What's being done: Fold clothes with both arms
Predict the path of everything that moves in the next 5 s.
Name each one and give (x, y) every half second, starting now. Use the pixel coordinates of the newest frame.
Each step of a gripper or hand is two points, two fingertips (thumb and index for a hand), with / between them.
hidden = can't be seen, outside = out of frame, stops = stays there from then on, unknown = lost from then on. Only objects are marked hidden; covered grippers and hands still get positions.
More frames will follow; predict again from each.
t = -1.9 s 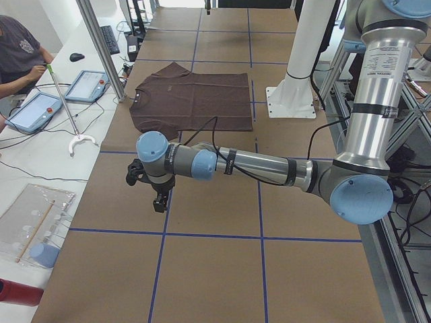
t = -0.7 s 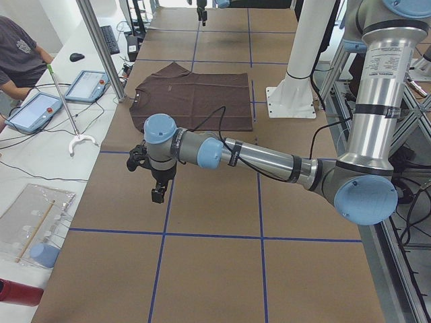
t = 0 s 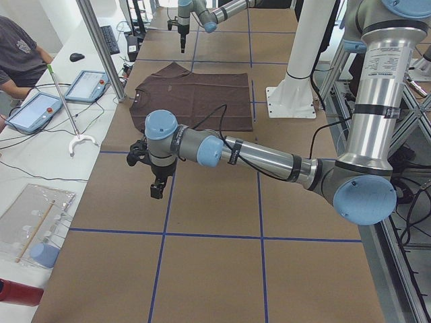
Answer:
robot's left gripper: (160, 196)/(170, 176) (160, 197)/(170, 176) (160, 197)/(170, 176) (160, 196)/(170, 176) (160, 196)/(170, 176) (159, 196)/(170, 176) (159, 194)/(169, 174) (163, 177)/(173, 158) (163, 144)/(170, 127) (158, 142)/(162, 127) (155, 146)/(158, 134)
robot's right gripper: (183, 53)/(184, 47) (175, 62)/(178, 56) (173, 63)/(177, 58) (173, 65)/(176, 60) (175, 64)/(175, 63) (173, 65)/(173, 65) (171, 80)/(171, 80) (165, 84)/(167, 82) (158, 72)/(165, 66) (166, 58)/(172, 53) (169, 49)/(175, 45)

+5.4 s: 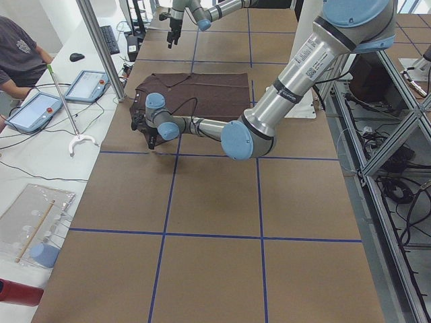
robot's left gripper: (152, 149)/(155, 138) (152, 149)/(154, 140) (152, 146)/(153, 142) (152, 132)/(152, 131) (160, 111)/(160, 111) (159, 109)/(159, 107) (169, 103)/(169, 89) (177, 106)/(178, 90) stops
robot's right gripper: (170, 48)/(176, 45) (170, 48)/(176, 45) (171, 48)/(176, 45) (172, 49)/(177, 45) (173, 50)/(178, 46) (173, 51)/(179, 48) (185, 57)/(190, 54) (217, 65)/(223, 61) (236, 71)/(241, 67) (240, 73)/(244, 70) (244, 76)/(248, 72)

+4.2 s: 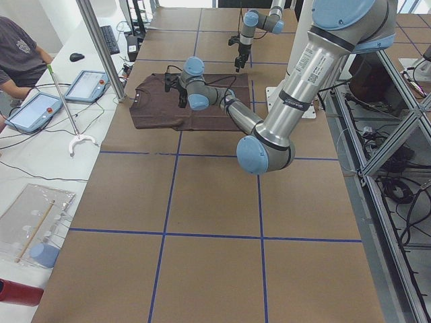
robot's left gripper: (180, 105)/(180, 90) (180, 105)/(180, 89) (180, 105)/(180, 89) (180, 105)/(180, 90) (181, 106)/(180, 90) (181, 106)/(180, 91) (190, 108)/(189, 93) (216, 116)/(212, 101) (225, 120)/(221, 105) stops
robot's right gripper: (237, 72)/(243, 68) (241, 74)/(246, 70) (245, 76)/(249, 72) (248, 76)/(249, 74) (249, 75)/(249, 75) (249, 69)/(249, 69) (242, 61)/(242, 61) (241, 61)/(241, 61) (240, 71)/(243, 68) (241, 75)/(246, 70) (242, 75)/(247, 70)

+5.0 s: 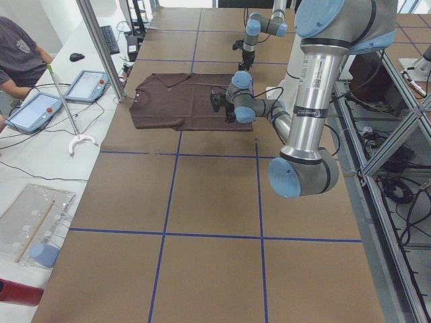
dark brown T-shirt: (193, 102) (193, 102) (193, 102) (193, 102) (194, 101) (195, 101) (195, 101) (195, 101) (195, 101) (196, 100) (201, 99)
robot's left gripper: (226, 121)/(221, 106) (226, 121)/(221, 107) (226, 121)/(221, 107) (226, 120)/(221, 106) (228, 118)/(223, 104) (246, 123)/(239, 110) (257, 128)/(250, 117) (257, 130)/(251, 120) (256, 130)/(251, 121) (255, 131)/(251, 124) (253, 124)/(252, 123)

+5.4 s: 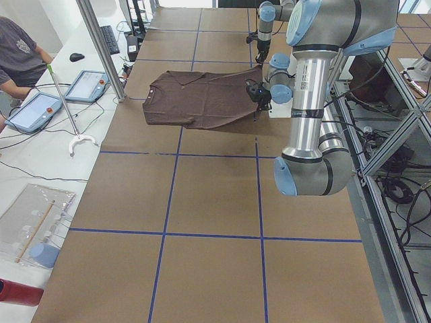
dark brown T-shirt: (205, 98) (196, 99) (188, 100) (180, 100) (179, 101) (177, 102) (177, 102) (177, 102) (177, 102) (180, 101) (200, 96)
robot's left gripper: (258, 112)/(257, 111) (244, 96)/(244, 96) (195, 104)/(195, 104) (160, 114)/(160, 113) (150, 121)/(149, 120) (149, 122)/(148, 114) (149, 119)/(148, 111) (150, 120)/(149, 112) (151, 123)/(151, 115) (152, 121)/(152, 113) (161, 116)/(161, 108)
robot's right gripper: (260, 68)/(260, 68) (245, 60)/(245, 60) (208, 61)/(208, 61) (179, 64)/(179, 63) (169, 66)/(169, 65) (169, 68)/(172, 65) (194, 70)/(203, 65) (203, 73)/(212, 69) (203, 75)/(210, 72) (207, 73)/(208, 72) (237, 68)/(237, 68)

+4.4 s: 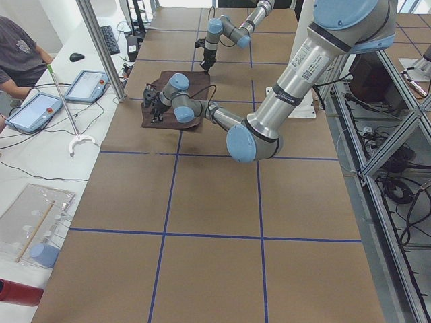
dark brown T-shirt: (177, 102) (198, 96) (219, 91) (231, 88) (231, 88) (231, 88) (231, 88) (220, 93) (209, 97) (198, 102) (196, 103)
dark drink bottle: hidden hidden hidden hidden (127, 13) (119, 9) (73, 15) (58, 26) (43, 38) (29, 49) (25, 45)
hand on the left: (31, 89)/(28, 96) (32, 88)/(29, 95) (33, 87)/(30, 93) (34, 87)/(31, 93) outside outside outside outside outside (20, 43)/(34, 43) (19, 45)/(32, 43)
hand on the right: outside outside outside (105, 19)/(109, 21) (126, 15)/(131, 15) (119, 10)/(123, 10) (71, 20)/(77, 20) (58, 26)/(63, 27) (46, 32)/(50, 35) (35, 39)/(38, 42) (29, 40)/(32, 44)
robot's left gripper: (152, 122)/(151, 114) (160, 116)/(160, 108) (178, 107)/(178, 101) (200, 112)/(197, 98) (216, 122)/(212, 109) (222, 123)/(218, 111) (223, 120)/(221, 114) (217, 117)/(217, 116) (179, 112)/(179, 112) (155, 103)/(155, 102) (163, 101)/(162, 88)
robot's right gripper: (207, 73)/(207, 73) (232, 68)/(232, 68) (265, 67)/(265, 67) (269, 69)/(272, 66) (249, 64)/(258, 59) (238, 59)/(248, 55) (237, 59)/(247, 55) (236, 59)/(246, 55) (232, 63)/(242, 60) (228, 68)/(238, 64) (224, 78)/(234, 74)

